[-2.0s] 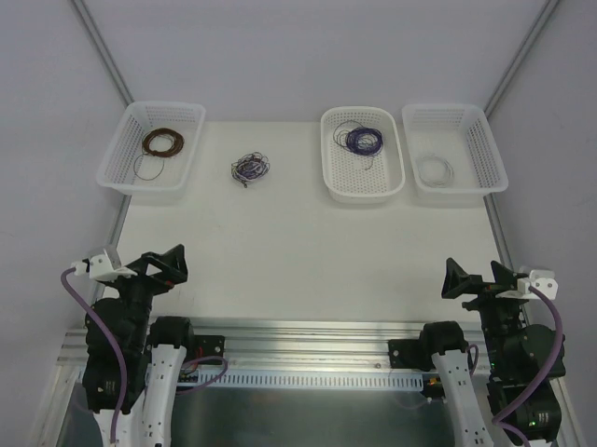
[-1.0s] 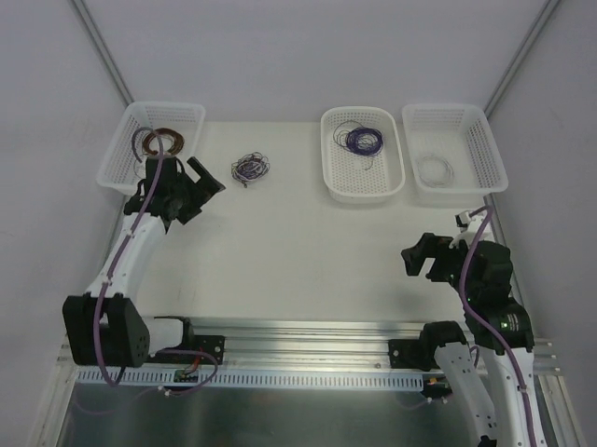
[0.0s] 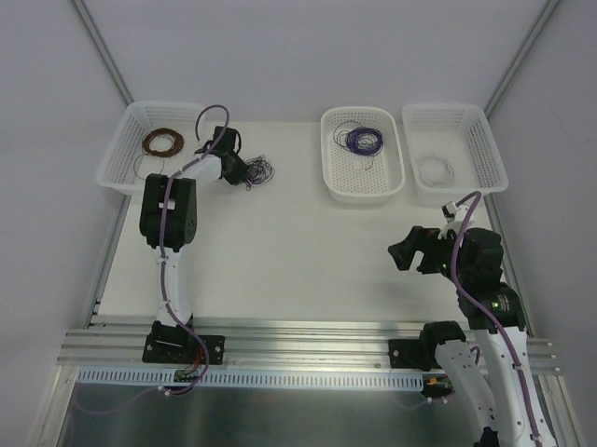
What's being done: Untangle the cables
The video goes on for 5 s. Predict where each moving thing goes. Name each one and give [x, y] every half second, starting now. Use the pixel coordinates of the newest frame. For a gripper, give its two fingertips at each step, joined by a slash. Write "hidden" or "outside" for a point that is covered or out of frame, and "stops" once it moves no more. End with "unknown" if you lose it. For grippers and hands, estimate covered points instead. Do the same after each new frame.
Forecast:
tangled cable bundle: [257, 170] [292, 242] [301, 273] [300, 272] [300, 272] [300, 272] [300, 270] [292, 267] [283, 264] [277, 261] [277, 262]
short brown cable: [257, 170] [292, 242] [301, 272] [300, 270] [300, 270] [300, 270] [303, 265] [315, 242] [356, 211] [431, 192] [365, 238]
long brown cable: [257, 170] [292, 242] [301, 273] [300, 272] [300, 272] [300, 272] [300, 270] [292, 267] [285, 263] [279, 260] [279, 260]
thin white cable: [257, 170] [292, 242] [301, 273] [300, 272] [300, 272] [300, 272] [300, 270] [292, 267] [283, 264] [277, 261] [277, 262]
thin white cable: [257, 170] [292, 242] [301, 273] [300, 272] [300, 272] [300, 272] [300, 270] [292, 267] [283, 264] [277, 261] [277, 262]
robot's left gripper: [248, 180]/[249, 179] [279, 240]/[281, 240] [279, 261]/[295, 265] [261, 277]/[285, 273] [269, 279]/[289, 270] [279, 278]/[289, 272] [283, 276]/[287, 274] [275, 274]/[277, 274] [263, 271]/[264, 270] [256, 268]/[257, 267] [252, 263]/[266, 259]
robot's right gripper: [390, 247]/[419, 246] [361, 266]/[386, 256] [323, 263]/[340, 254] [308, 264]/[319, 259] [298, 266]/[306, 259] [295, 269]/[300, 265] [295, 268]/[295, 268] [319, 222]/[319, 222] [389, 196]/[389, 196] [462, 187]/[462, 187] [384, 219]/[384, 219]

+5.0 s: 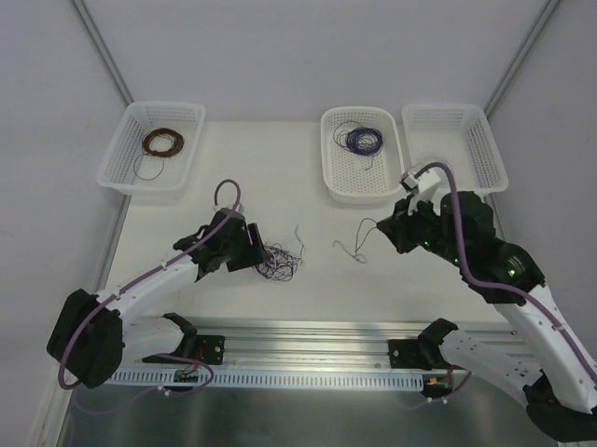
short brown cable: [359, 242] [348, 249] [336, 247] [331, 240] [322, 220] [318, 204] [320, 201] [320, 199] [316, 197] [289, 176] [245, 150]
robot's left gripper: [251, 263]/[268, 258] [274, 243]/[298, 250] [309, 243]/[328, 255] [320, 245]/[321, 246] [316, 227]/[317, 227] [317, 208]/[318, 207] [321, 203]/[322, 202] [324, 203]/[325, 202] [319, 199]/[320, 199] [273, 165]/[274, 165] [242, 139]/[243, 139]
robot's right gripper: [380, 223]/[380, 223] [350, 227]/[350, 227] [337, 225]/[337, 225] [334, 227]/[338, 225] [345, 231]/[358, 226] [327, 241]/[338, 236] [313, 227]/[325, 223] [308, 217]/[321, 216] [318, 217]/[318, 217] [342, 233]/[342, 233] [335, 238]/[358, 234]

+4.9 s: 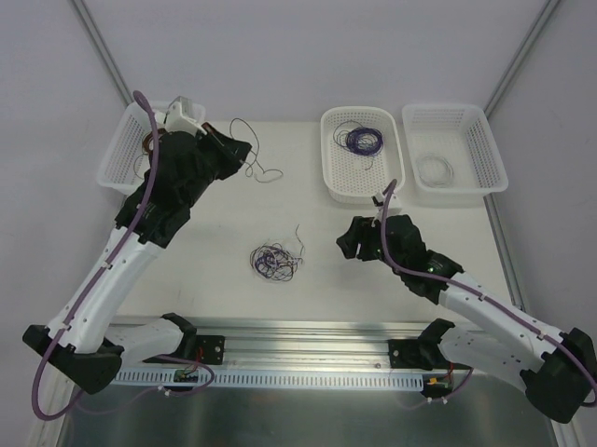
short brown cable: [254, 156] [210, 128] [150, 111] [168, 162] [171, 168] stops
long brown cable: [277, 261] [277, 261] [277, 261] [277, 261] [277, 261] [277, 261] [278, 259] [283, 253] [290, 245] [327, 221] [373, 205]
thin white cable: [275, 262] [275, 262] [275, 262] [275, 262] [275, 262] [275, 262] [276, 262] [279, 263] [282, 264] [286, 263] [290, 263]
robot's left gripper: [248, 144]/[248, 144] [194, 108]/[195, 107] [135, 93]/[136, 92] [143, 154]/[166, 139] [166, 175]/[191, 155] [242, 263]/[266, 254] [252, 269]/[268, 263] [259, 270]/[265, 268] [261, 269]/[263, 269] [261, 266]/[263, 265] [261, 262]/[263, 262]
robot's right gripper: [338, 240]/[357, 238] [339, 251]/[367, 239] [339, 254]/[365, 239] [334, 260]/[359, 244] [327, 261]/[354, 249] [309, 263]/[326, 255] [281, 247]/[287, 243] [280, 254]/[280, 254] [299, 222]/[299, 222] [369, 185]/[369, 185] [420, 178]/[420, 178]

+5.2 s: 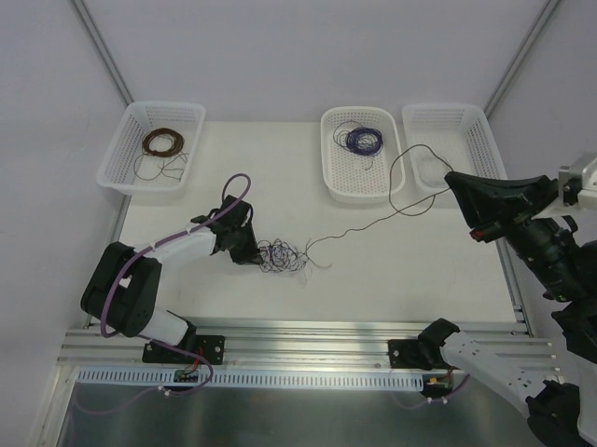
tangled cable bundle: [281, 256] [276, 254] [267, 252] [260, 250] stops
long brown cable: [390, 200] [422, 190] [445, 191] [435, 202] [406, 214] [365, 223] [353, 220] [332, 221] [337, 228] [273, 171] [206, 147]
thin white cable: [287, 259] [284, 258] [277, 257] stops
thin white cable: [291, 264] [288, 263] [282, 261] stops
robot's left gripper: [261, 261]/[263, 261] [259, 259]/[261, 259] [242, 257]/[244, 256] [235, 251]/[243, 249] [238, 235]/[268, 232] [289, 226]/[316, 239] [323, 227]/[349, 239] [341, 226]/[346, 228] [324, 205]/[325, 205] [273, 124]/[274, 124] [182, 84]/[184, 84]
robot's right gripper: [450, 171]/[450, 171] [468, 163]/[468, 163] [558, 158]/[558, 158] [469, 160]/[469, 160] [414, 179]/[414, 179] [366, 187]/[366, 187] [356, 178]/[356, 178] [352, 176]/[352, 176] [401, 196]/[411, 193] [389, 220]/[419, 213] [376, 224]/[408, 216]

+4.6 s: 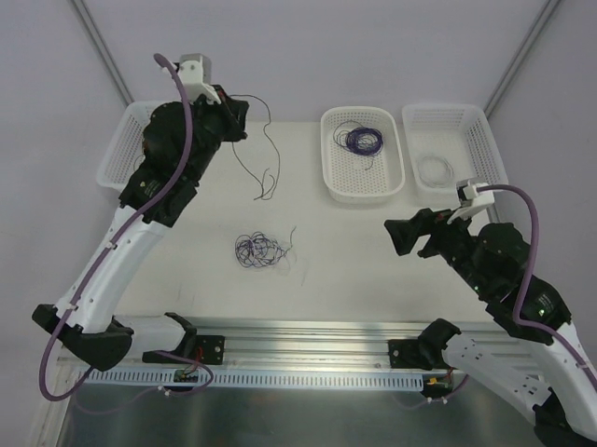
long brown cable: [259, 154] [187, 144] [175, 155] [165, 163] stops
thin white cable: [274, 257] [274, 257] [274, 257] [274, 257] [274, 257] [274, 257] [276, 255] [294, 235] [347, 209] [435, 196] [466, 180]
thin white cable: [278, 261] [278, 261] [278, 261] [278, 261] [278, 261] [278, 261] [278, 261] [280, 265] [275, 271] [273, 274] [272, 275]
robot's left gripper: [246, 102]/[247, 102] [167, 83]/[168, 83] [139, 101]/[140, 100] [119, 151]/[145, 132] [205, 180]/[236, 170] [233, 251]/[261, 245] [237, 256]/[260, 251] [239, 257]/[249, 255] [238, 256]/[248, 254] [237, 256]/[248, 254] [228, 255]/[258, 248]
robot's right gripper: [387, 220]/[418, 214] [371, 225]/[404, 216] [344, 232]/[374, 220] [338, 236]/[367, 223] [334, 249]/[360, 238] [312, 256]/[335, 247] [299, 256]/[305, 253] [329, 230]/[329, 230] [406, 193]/[406, 193] [508, 179]/[508, 179] [449, 184]/[449, 184]

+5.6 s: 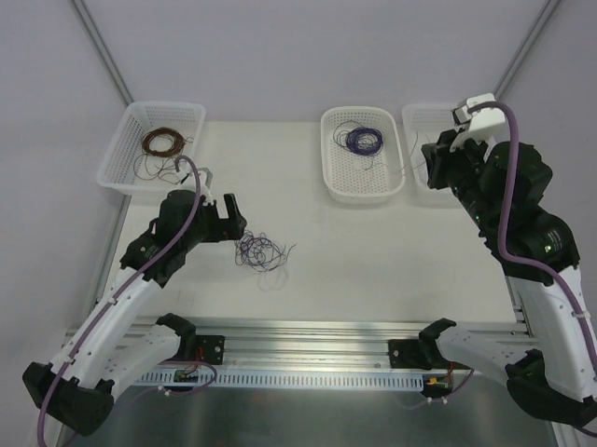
thin white cable: [416, 159] [430, 140] [434, 153] [435, 168] stops
thin white cable: [272, 275] [272, 275] [272, 275] [272, 275] [272, 275] [272, 275] [272, 275] [272, 275] [272, 275] [290, 248] [309, 220]
robot's left gripper: [212, 222]/[245, 221] [198, 237]/[232, 237] [196, 238]/[231, 238] [198, 240]/[232, 241] [199, 240]/[233, 241] [204, 243]/[237, 245] [207, 249]/[241, 249] [210, 252]/[243, 252] [210, 252]/[243, 253] [212, 253]/[245, 253] [224, 252]/[253, 248]
robot's right gripper: [427, 144]/[427, 144] [471, 57]/[471, 57] [523, 34]/[523, 34] [495, 94]/[496, 94] [450, 137]/[478, 146] [358, 196]/[383, 198] [290, 259]/[307, 255] [282, 268]/[289, 266] [285, 270]/[285, 270] [294, 239]/[294, 239] [330, 208]/[330, 208]

